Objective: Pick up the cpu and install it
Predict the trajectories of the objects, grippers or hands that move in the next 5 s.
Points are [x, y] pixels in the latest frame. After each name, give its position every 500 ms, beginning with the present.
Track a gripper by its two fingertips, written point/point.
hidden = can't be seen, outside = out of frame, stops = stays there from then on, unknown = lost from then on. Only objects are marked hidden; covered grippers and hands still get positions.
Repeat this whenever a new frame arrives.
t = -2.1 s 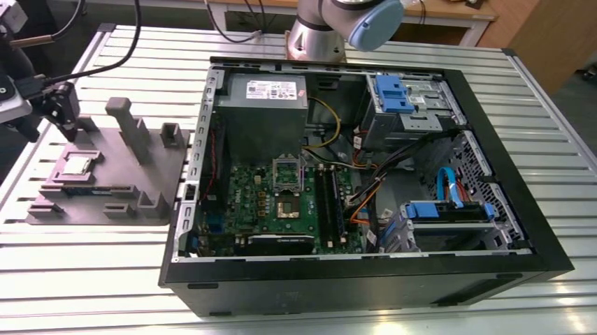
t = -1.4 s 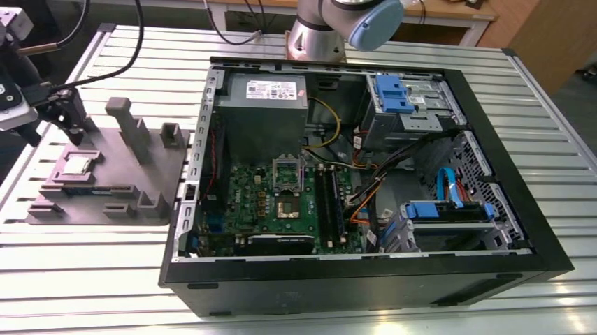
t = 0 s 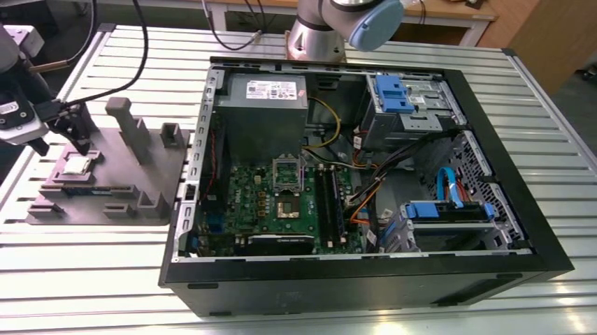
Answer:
gripper: [91, 159]/[55, 161] [93, 162]/[58, 164] [95, 165]/[60, 166] [96, 167]/[62, 168] [97, 168]/[63, 169] stops

